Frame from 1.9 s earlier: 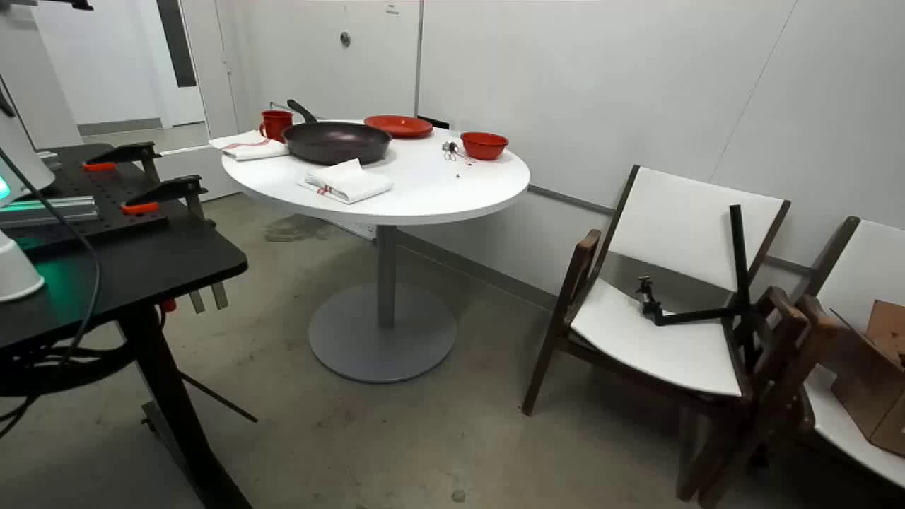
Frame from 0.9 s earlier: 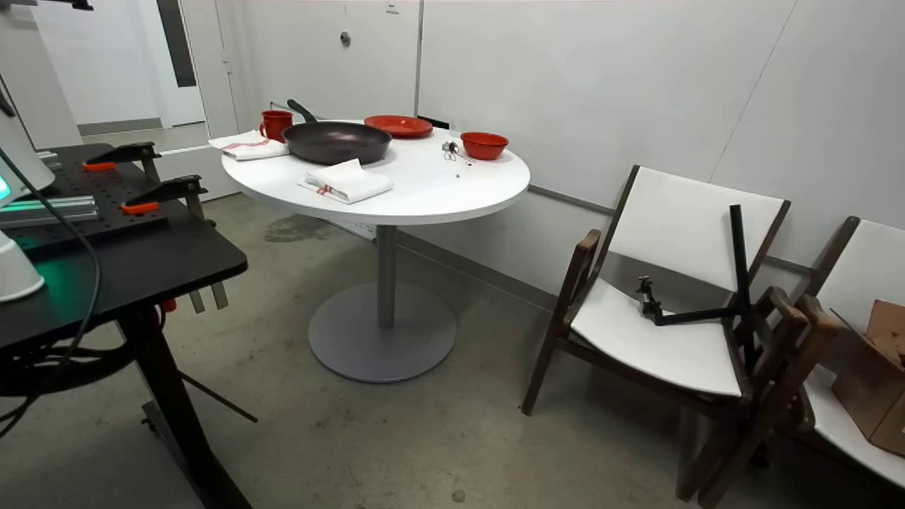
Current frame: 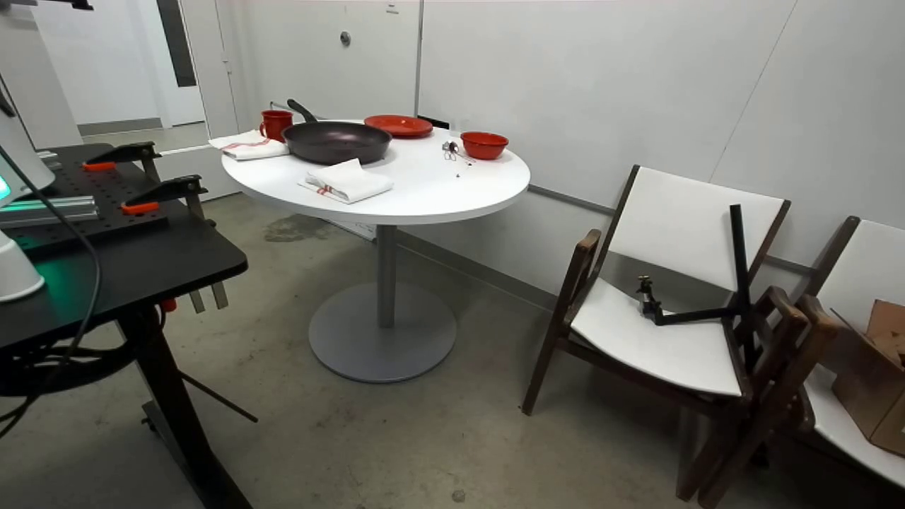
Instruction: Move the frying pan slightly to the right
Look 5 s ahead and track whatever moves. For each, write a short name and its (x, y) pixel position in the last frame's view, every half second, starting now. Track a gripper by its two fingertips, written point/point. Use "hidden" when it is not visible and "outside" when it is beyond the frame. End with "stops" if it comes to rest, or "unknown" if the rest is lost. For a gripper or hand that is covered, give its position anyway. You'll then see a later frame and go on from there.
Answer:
gripper: outside outside (360, 5)/outside (362, 40)/(340, 26) (358, 51)/(335, 36) (358, 81)/(337, 65) (362, 119)/(343, 103) (382, 122)/(366, 106) (373, 145)/(358, 129) (368, 156)/(354, 140) (367, 157)/(360, 151)

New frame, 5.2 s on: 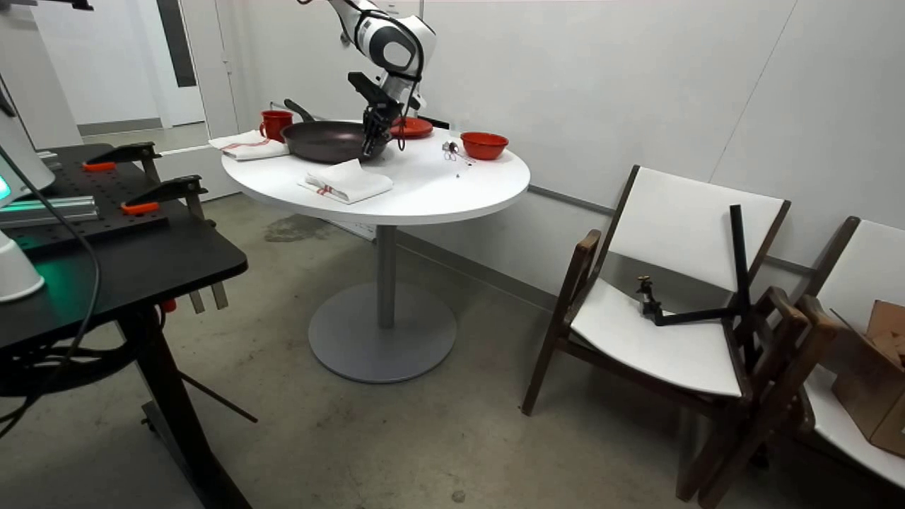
black frying pan: (334, 140) (346, 139) (353, 143) (358, 145) (360, 148) (365, 153) (366, 156) (359, 156) (353, 157) stops
folded white towel with red stripes: (345, 181) (345, 181) (345, 181) (345, 181) (345, 184) (343, 190) (342, 192) (338, 195) (334, 198) stops
gripper: (366, 156)/(364, 153) (372, 158)/(371, 156) (382, 160)/(380, 158) (388, 160)/(387, 158) (389, 164)/(388, 162) (395, 172)/(393, 171) (395, 175)/(394, 173) (390, 176)/(388, 174) (385, 178)/(384, 176) stops

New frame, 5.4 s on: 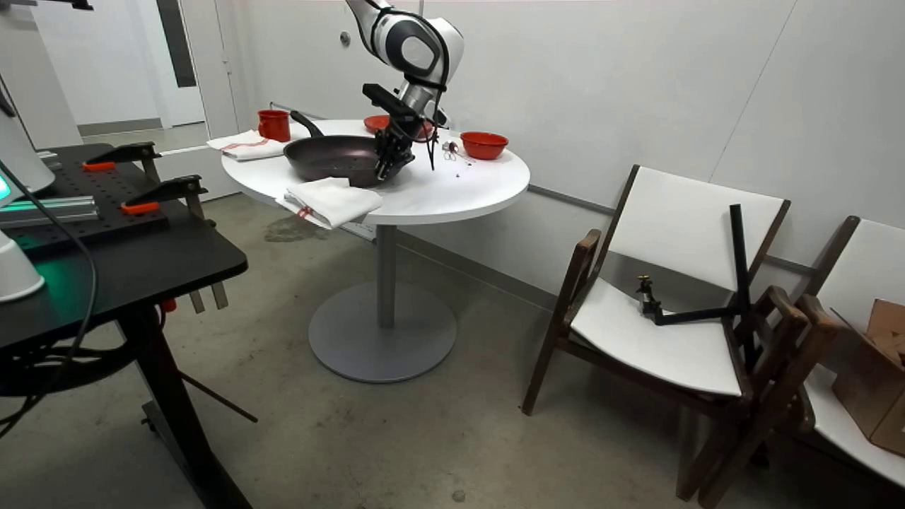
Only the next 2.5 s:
gripper: (380, 181)/(377, 178) (377, 194)/(362, 181) (383, 190)/(361, 173) (380, 164)/(358, 149) (358, 138)/(335, 124) (329, 121)/(306, 109)

